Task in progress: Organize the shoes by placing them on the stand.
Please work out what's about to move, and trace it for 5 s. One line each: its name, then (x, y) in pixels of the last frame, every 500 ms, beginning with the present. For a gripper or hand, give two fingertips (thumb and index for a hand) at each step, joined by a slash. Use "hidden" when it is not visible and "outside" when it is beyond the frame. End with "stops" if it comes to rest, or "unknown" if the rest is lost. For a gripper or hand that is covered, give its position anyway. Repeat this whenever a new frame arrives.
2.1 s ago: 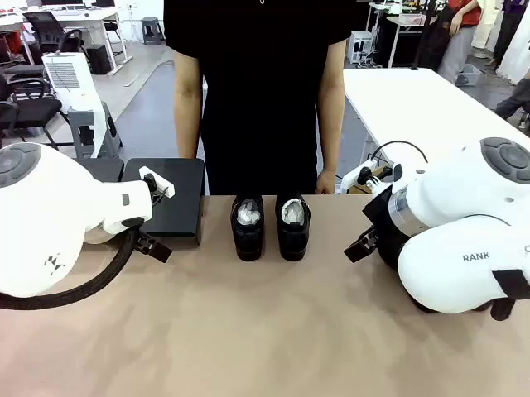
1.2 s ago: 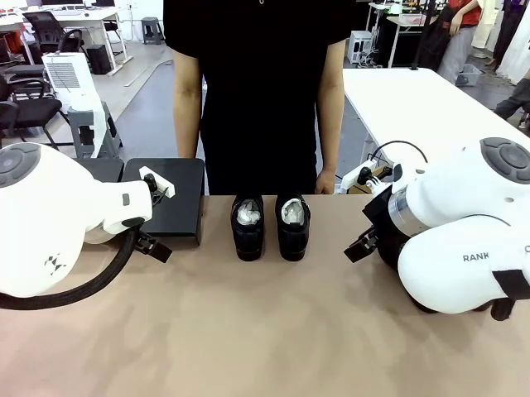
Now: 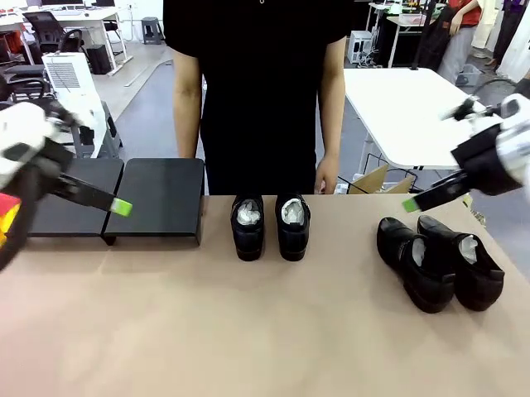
black leather shoe: (248, 225) (248, 225) (248, 225) (242, 210) (236, 166) (255, 104) (251, 96) (246, 88) (241, 87) (242, 85) (244, 82)
wooden shoe brush: hidden hidden hidden hidden hidden (207, 185) (203, 146) (199, 107) (200, 73) (211, 73) (212, 76)
hand on the left: outside outside outside outside outside outside outside (200, 79)/(197, 105) (198, 53)/(193, 79) (204, 41)/(202, 70) (203, 41)/(203, 73)
hand on the right: (316, 192)/(324, 199) (275, 152)/(291, 181) (238, 178)/(268, 208) (232, 183)/(261, 211) (226, 137)/(253, 179) (243, 75)/(275, 123) (241, 64)/(269, 116) (239, 52)/(263, 109) (252, 55)/(258, 109) (265, 79)/(254, 112) (267, 81)/(255, 111)
robot's left gripper: (129, 211)/(101, 198) (45, 202)/(25, 196) stops
robot's right gripper: (434, 191)/(405, 206) (506, 185)/(485, 193) (517, 191)/(497, 195) (518, 190)/(498, 195) (519, 190)/(498, 195) (511, 194)/(485, 201) (497, 222)/(459, 234) (473, 248)/(433, 262) (457, 257)/(423, 265) (447, 248)/(420, 251) (446, 259)/(420, 260)

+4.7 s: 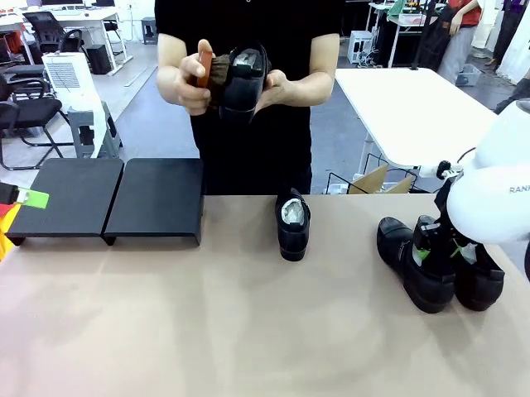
black leather shoe: (243, 83) (244, 82) (242, 84) (248, 95) (251, 97) (246, 91) (239, 86) (233, 82) (253, 74) (259, 74) (261, 82)
black leather shoe with strap: (416, 265) (416, 265) (416, 265) (416, 265) (424, 258) (429, 253) (404, 267) (361, 295) (305, 309) (277, 319) (269, 324)
wooden shoe brush: (213, 76) (212, 76) (211, 77) (233, 66) (244, 58) (258, 58) (262, 62) (259, 69) (241, 62) (238, 52) (254, 46)
hand on the left: (204, 41)/(204, 73) (203, 41)/(203, 73) (202, 45)/(202, 75) (234, 39)/(235, 55) (258, 43)/(243, 55) (277, 52)/(264, 55) (283, 64)/(274, 64) (282, 76)/(272, 79) (240, 44)/(241, 65) (234, 27)/(230, 54) (259, 26)/(247, 47)
hand on the right: (267, 84)/(253, 112) (266, 80)/(255, 111) (263, 81)/(253, 113) (270, 90)/(234, 117) (274, 91)/(227, 113) (270, 91)/(224, 109) (265, 92)/(221, 107) (262, 93)/(217, 105) (276, 83)/(232, 100) (281, 82)/(236, 99) (284, 88)/(236, 102)
robot's right gripper: (447, 252)/(421, 254) (445, 262)/(419, 264) (440, 265)/(430, 266) (438, 265)/(436, 266) (446, 259)/(444, 259) (457, 240)/(455, 241) (449, 253)/(447, 253) (388, 294)/(386, 293) (326, 317)/(324, 317) (295, 327)/(293, 327) (288, 333)/(286, 332)

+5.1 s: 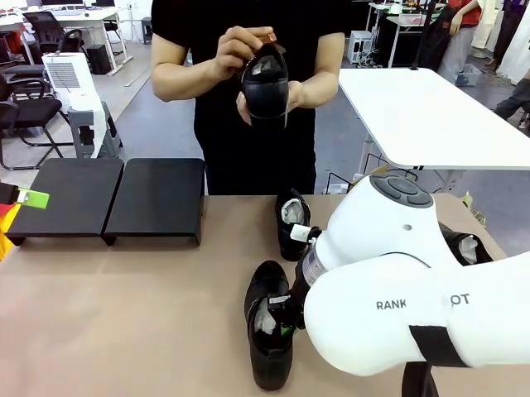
black leather shoe: (266, 85) (275, 88) (282, 79) (285, 69) (269, 86) (260, 134) (250, 180) (243, 214) (242, 222) (241, 226) (242, 227)
wooden shoe brush: (263, 48) (265, 63) (246, 136) (247, 140) (231, 156) (212, 167) hidden hidden hidden hidden hidden
hand on the left: (272, 31)/(262, 46) (277, 48)/(268, 64) (253, 125)/(253, 142) (253, 131)/(250, 148) (237, 147)/(233, 163) (213, 155)/(209, 172) (195, 161)/(190, 178) (190, 165)/(183, 182) (188, 167)/(181, 184) (186, 169)/(179, 185) outside
hand on the right: (291, 90)/(240, 103) (300, 92)/(247, 100) (308, 84)/(254, 90) (311, 77)/(257, 81) (294, 88)/(240, 90) (273, 114)/(236, 137) (253, 150)/(248, 184) (243, 191)/(261, 219) (245, 202)/(260, 227) (243, 207)/(259, 231) (249, 181)/(264, 206)
robot's left gripper: (45, 202)/(28, 194) (45, 202)/(28, 194) (45, 202)/(28, 194) (45, 202)/(28, 194) (45, 202)/(28, 194) (45, 202)/(28, 194) (45, 202)/(28, 194) (56, 198)/(34, 191) (78, 247)/(40, 241) (92, 255)/(50, 247) (185, 294)/(130, 286)
robot's right gripper: (287, 333)/(284, 332) (301, 336)/(277, 333) (312, 328)/(268, 322) (315, 329)/(269, 322) (315, 329)/(269, 322) (329, 304)/(282, 303) (431, 232)/(385, 223) (482, 251)/(436, 240) (482, 247)/(436, 236) stops

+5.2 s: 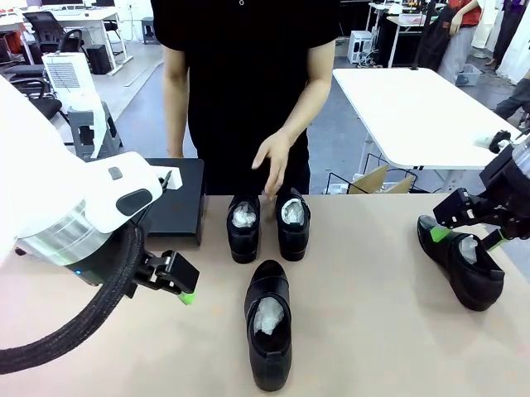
black leather shoe: (292, 225) (292, 225) hidden hidden hidden hidden hidden hidden (292, 225) (291, 217) (295, 175)
black leather shoe with strap: (268, 324) (268, 324) (268, 324) (268, 324) (268, 324) (270, 324) (273, 324) (264, 324) (199, 304) (122, 234) (126, 213)
hand on the right: (253, 168)/(267, 194) (318, 177)/(324, 187) (334, 192)/(343, 200) (335, 192)/(344, 201) (328, 188)/(336, 198) (322, 182)/(335, 195) (320, 176)/(339, 191) (296, 175)/(331, 195) (284, 196)/(314, 228) (277, 189)/(311, 227) (280, 145)/(316, 189)
robot's left gripper: (193, 297)/(137, 290) (232, 303)/(175, 293) (329, 333)/(271, 322) (330, 335)/(275, 325) (340, 345)/(289, 338) (319, 348)/(294, 344) (301, 346)/(301, 346) (299, 344)/(299, 344) (224, 343)/(224, 343) (134, 247)/(134, 247) (132, 227)/(132, 227)

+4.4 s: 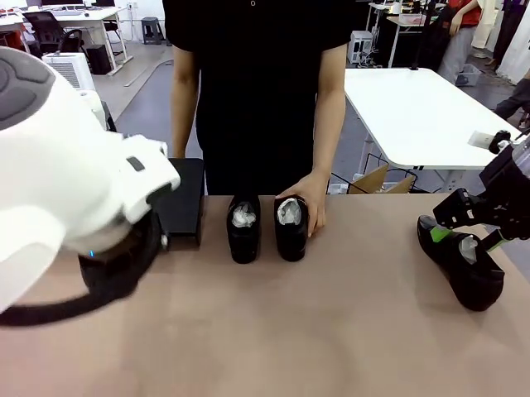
black leather shoe: (291, 226) (294, 184) (298, 142) (301, 100) (299, 99) (298, 97) (296, 96) (266, 80) (273, 76) (279, 78) (278, 107)
black leather shoe with strap: (121, 238) (125, 217) (130, 196) (134, 175) (135, 180) (136, 186) stops
wooden shoe brush: hidden hidden hidden hidden hidden hidden (208, 148) (241, 73) (246, 60) (254, 53) (270, 68)
hand on the left: outside outside outside outside outside outside (211, 151)/(205, 158) (241, 44)/(232, 60) (244, 33)/(238, 56) (253, 30)/(247, 55) (282, 54)/(270, 68)
hand on the right: (276, 198)/(310, 235) (280, 154)/(315, 197) (283, 111)/(320, 158) (287, 67)/(325, 120) (295, 63)/(322, 120) (303, 60)/(318, 120) (311, 56)/(314, 121) (280, 52)/(274, 112) (292, 66)/(264, 99) (302, 83)/(255, 93) (303, 110)/(253, 117)
robot's left gripper: (142, 270)/(142, 270) (131, 225)/(131, 225) (122, 208)/(122, 208) (134, 186)/(134, 186) (149, 197)/(149, 197) (140, 203)/(140, 203) (139, 203)/(139, 203) (144, 203)/(137, 201) (150, 197)/(121, 190) (152, 186)/(110, 177) (153, 190)/(112, 181)

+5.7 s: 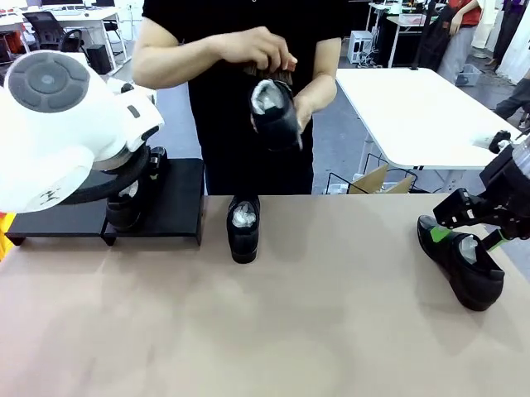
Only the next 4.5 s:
black leather shoe: (276, 114) (272, 101) (268, 88) (288, 94) (293, 99) (288, 104) (296, 106) (308, 106) (315, 94) (315, 86)
wooden shoe brush: (272, 69) (266, 79) (260, 88) (264, 84) (278, 68) (295, 69) (267, 102) (228, 142) (217, 167) (221, 176)
hand on the left: (296, 61)/(286, 67) (285, 66)/(285, 79) (275, 70)/(284, 91) (261, 69)/(262, 81) (279, 51)/(270, 67) (310, 58)/(296, 70) (279, 94)/(269, 105) (234, 134)/(228, 148) (219, 163)/(216, 176) (221, 174)/(219, 187)
hand on the right: (300, 120)/(252, 121) (295, 109)/(262, 122) (291, 98)/(272, 123) (312, 105)/(272, 107) (319, 114)/(270, 106) (316, 117)/(267, 113) (323, 112)/(273, 112) (334, 106)/(281, 109) (342, 99)/(287, 99) (343, 95)/(289, 91)
robot's left gripper: (156, 175)/(109, 167) (153, 250)/(101, 237) (134, 268)/(82, 255) stops
robot's right gripper: (482, 247)/(435, 236) (482, 247)/(435, 237) (483, 261)/(437, 258) (493, 247)/(451, 252) (491, 245)/(450, 252) (492, 233)/(451, 240) (486, 239)/(446, 245) (470, 246)/(431, 250) (460, 255)/(423, 258) (454, 257)/(425, 260)

